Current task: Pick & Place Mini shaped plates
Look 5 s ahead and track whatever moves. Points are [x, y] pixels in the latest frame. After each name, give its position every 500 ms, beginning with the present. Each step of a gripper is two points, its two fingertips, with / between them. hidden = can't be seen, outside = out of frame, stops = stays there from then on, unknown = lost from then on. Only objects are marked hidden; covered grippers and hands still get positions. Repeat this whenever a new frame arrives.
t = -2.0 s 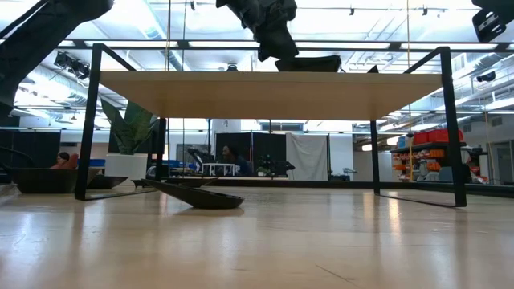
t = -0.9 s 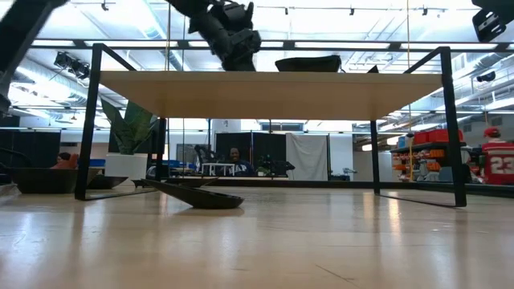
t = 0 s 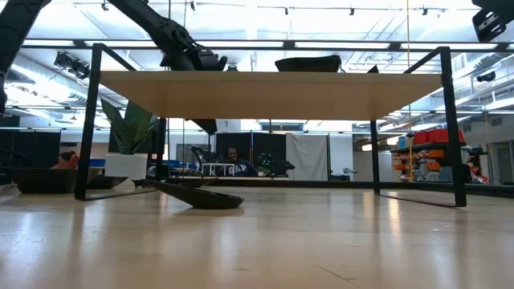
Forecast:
robot's left gripper: [216, 136]/[218, 133] [211, 147]/[212, 145] [209, 167]/[209, 165] [204, 174]/[203, 173] [206, 174]/[205, 173] [203, 181]/[202, 180] [205, 185]/[203, 185] [204, 187]/[203, 187] [204, 187]/[204, 187] [206, 178]/[206, 178] [223, 146]/[224, 146]

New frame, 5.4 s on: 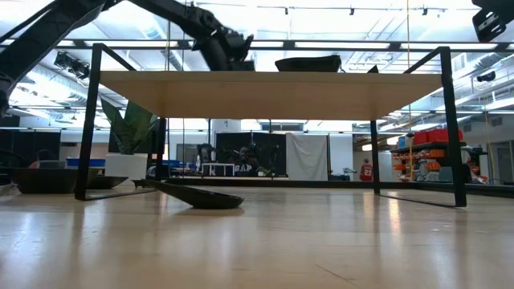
black leaf-shaped mini plate: hidden [286, 71] [297, 42] [325, 7] [347, 10] [365, 20] [369, 31] [368, 42] [366, 42] [364, 45] [361, 49]
robot's left gripper: [249, 113]/[249, 113] [278, 77]/[278, 77] [300, 43]/[299, 43] outside [354, 0]/[354, 1] [371, 7]/[371, 7] [376, 27]/[375, 27] [375, 35]/[373, 36] [374, 35]/[373, 36] [369, 40]/[369, 40] [367, 42]/[366, 43]

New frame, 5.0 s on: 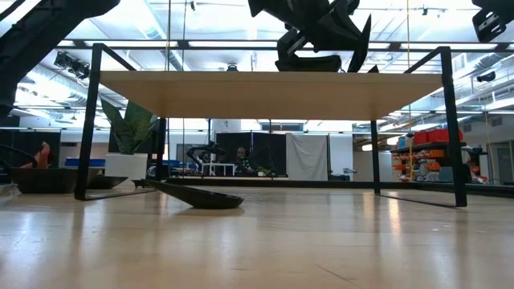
black leaf-shaped mini plate: [361, 48] [361, 54] [362, 55] [367, 46] [366, 47] [379, 53] [398, 60] [417, 67] stops
robot's left gripper: [367, 42]/[366, 43] [369, 41]/[365, 45] [370, 38]/[366, 42] [375, 28]/[371, 33] [376, 28]/[370, 34] [385, 22]/[375, 34] [385, 35]/[375, 46] [377, 40]/[368, 50] [336, 32]/[336, 32] [278, 55]/[278, 55] [252, 45]/[252, 45]

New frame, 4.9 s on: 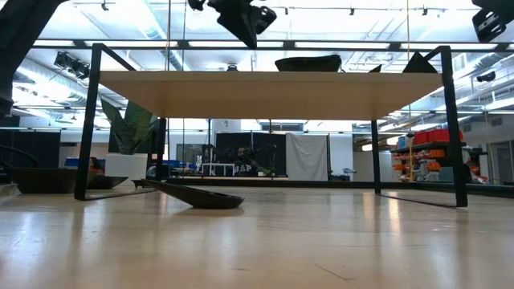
robot's left gripper: [254, 47]/[254, 47] [249, 22]/[248, 22] [240, 10]/[240, 10] outside outside outside outside outside outside outside outside

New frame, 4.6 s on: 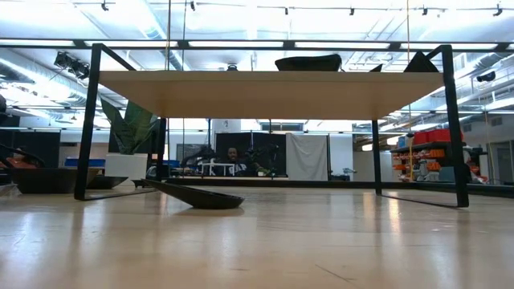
robot's right gripper: outside outside outside outside outside/[374, 4] [393, 10]/[366, 10] [425, 13]/[392, 15] [419, 29]/[392, 30] [420, 55]/[400, 56] [416, 59]/[396, 59] [417, 67]/[397, 68]

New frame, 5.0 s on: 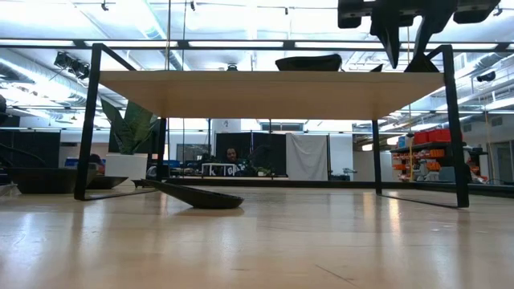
black leaf-shaped mini plate: [422, 67] [426, 67] [423, 68] [419, 67] [413, 65] [403, 63] [398, 62] [390, 63] [378, 63] [369, 63] [367, 63]
robot's right gripper: [417, 67]/[397, 68] [418, 72]/[399, 72] [411, 72]/[405, 72] [408, 71]/[407, 71] [402, 63]/[401, 63] [393, 59]/[393, 59] [389, 53]/[388, 53] [382, 54]/[381, 54] [371, 56]/[370, 56] [368, 54]/[367, 54] [367, 51]/[366, 51]

